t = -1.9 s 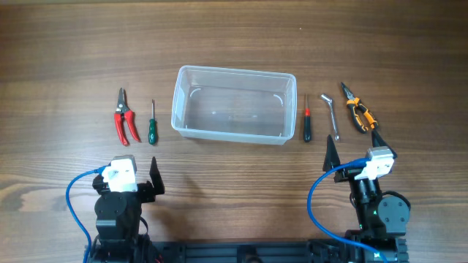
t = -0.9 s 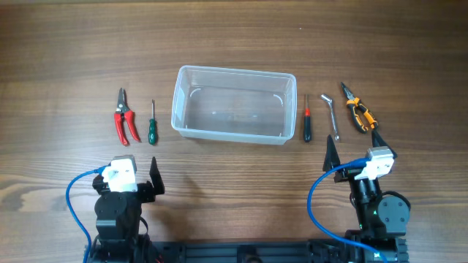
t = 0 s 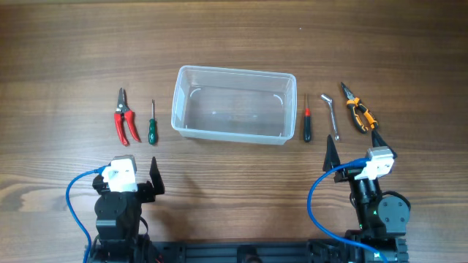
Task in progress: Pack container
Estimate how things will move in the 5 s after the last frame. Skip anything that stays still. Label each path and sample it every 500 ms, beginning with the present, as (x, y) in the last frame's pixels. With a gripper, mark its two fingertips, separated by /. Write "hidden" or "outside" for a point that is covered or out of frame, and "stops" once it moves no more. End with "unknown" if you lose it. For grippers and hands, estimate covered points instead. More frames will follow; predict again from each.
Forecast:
robot's right gripper: (330, 137)/(370, 131) (330, 137)/(370, 131) (330, 137)/(370, 131) (330, 137)/(370, 131) (330, 137)/(370, 131) (330, 137)/(370, 131) (338, 129)/(379, 127) (332, 83)/(371, 84) (335, 69)/(366, 69) (329, 108)/(359, 105) (329, 109)/(353, 107)

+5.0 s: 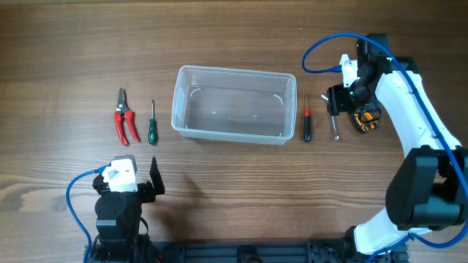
silver L-shaped socket wrench: (331, 116) (331, 116) (331, 116) (331, 116) (331, 116) (330, 117) (308, 102) (273, 77) (243, 84) (230, 113) (219, 129)
robot's right gripper: (329, 109)/(353, 107) (332, 108)/(349, 106) (328, 116)/(345, 114) (323, 121)/(339, 119) (324, 117)/(337, 116) (331, 119)/(331, 119) (337, 95)/(337, 94) (287, 63)/(288, 63) (236, 89)/(236, 88) (236, 117)/(236, 117) (224, 135)/(228, 125)

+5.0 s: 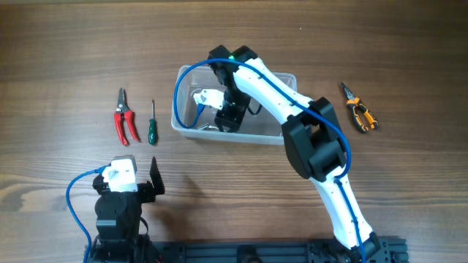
red and black screwdriver: hidden hidden (307, 121) (307, 121) (307, 121) (307, 121) (307, 121) (307, 121) (309, 121) (316, 105) (320, 71)
robot's right gripper: (224, 135)/(228, 125) (221, 110)/(229, 100) (300, 47)/(303, 46) (327, 61)/(331, 60) (319, 110)/(328, 110) (307, 116)/(317, 118) (305, 113)/(314, 116) (305, 122)/(315, 125) (309, 126)/(311, 127) (315, 120)/(318, 121) (323, 68)/(326, 68)

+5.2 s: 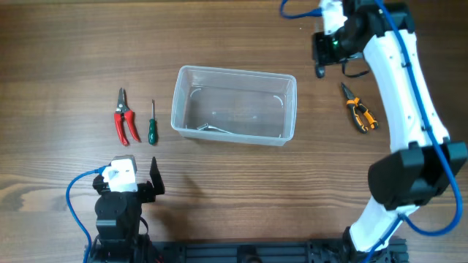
red and black screwdriver: (319, 53) (270, 75) (242, 99) (241, 107) (241, 114) stops
robot's right gripper: (312, 56)/(315, 56) (242, 88)/(242, 85) (244, 104)/(245, 102) (244, 114)/(245, 111) (242, 129)/(246, 116) (231, 92)/(237, 82) (331, 71)/(347, 64) (342, 88)/(350, 85) (347, 116)/(353, 115) (349, 111)/(358, 109) (346, 115)/(356, 113)

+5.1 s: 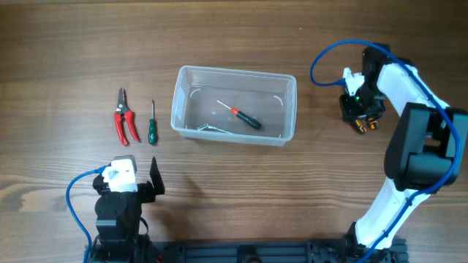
red and black screwdriver: (241, 116) (241, 116) (241, 116) (241, 116) (241, 116) (239, 118) (231, 126) stops
orange and black pliers: (359, 110) (358, 111) (368, 63) (324, 79) (280, 96) (244, 108) stops
robot's left gripper: (115, 164)/(154, 160) (115, 164)/(154, 160) (115, 164)/(154, 160) (115, 164)/(154, 160) (115, 164)/(154, 160) (115, 164)/(154, 160) (115, 164)/(154, 160) (115, 164)/(154, 160) (115, 164)/(154, 160) (110, 151)/(150, 147) (108, 125)/(149, 121)
robot's right gripper: (345, 120)/(355, 118) (349, 119)/(351, 119) (358, 67)/(361, 67) (262, 61)/(265, 58) (242, 97)/(244, 95) (242, 116)/(247, 109) (242, 103)/(249, 97) (357, 46)/(383, 47) (379, 47)/(421, 53) stops

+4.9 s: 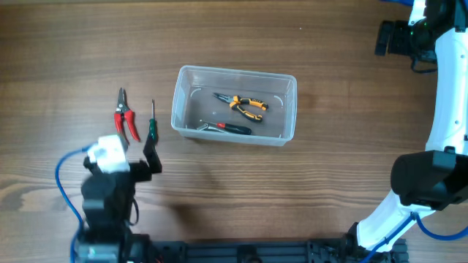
green screwdriver: (152, 126) (152, 126) (152, 126) (152, 126) (152, 126) (152, 126) (152, 126) (154, 126) (158, 126) (157, 126) (137, 95)
robot's left gripper: (109, 139)/(149, 135) (127, 94)/(165, 93) (140, 90)/(154, 91) (151, 111)/(161, 111) (143, 117)/(154, 116) (145, 128)/(155, 127) (146, 129)/(157, 128) (154, 130)/(164, 130) (158, 131)/(165, 130) (157, 130)/(161, 130) (139, 93)/(142, 93)

